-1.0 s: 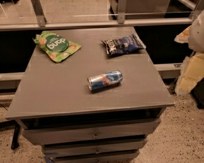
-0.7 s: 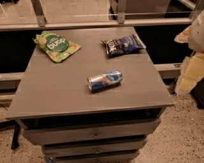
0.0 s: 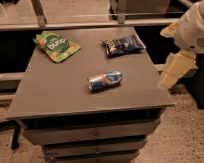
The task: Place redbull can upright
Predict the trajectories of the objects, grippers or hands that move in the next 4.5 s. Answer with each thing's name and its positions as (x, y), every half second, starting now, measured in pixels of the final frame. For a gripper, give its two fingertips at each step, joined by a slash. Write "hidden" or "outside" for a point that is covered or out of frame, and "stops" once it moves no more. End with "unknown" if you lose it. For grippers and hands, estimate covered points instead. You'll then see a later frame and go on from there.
blue and silver Red Bull can: (105, 81) (105, 81) (105, 81) (105, 81) (105, 81) (105, 80) (105, 80) (102, 70) (99, 59) (96, 50)
robot gripper with yellow fingers: (162, 87)/(161, 33) (131, 85)/(134, 33) (109, 88)/(113, 39) (103, 95)/(105, 52) (99, 97)/(101, 60) (96, 95)/(98, 67) (95, 89)/(96, 74) (92, 76)/(92, 62) (89, 64)/(89, 51) (85, 51)/(79, 43)

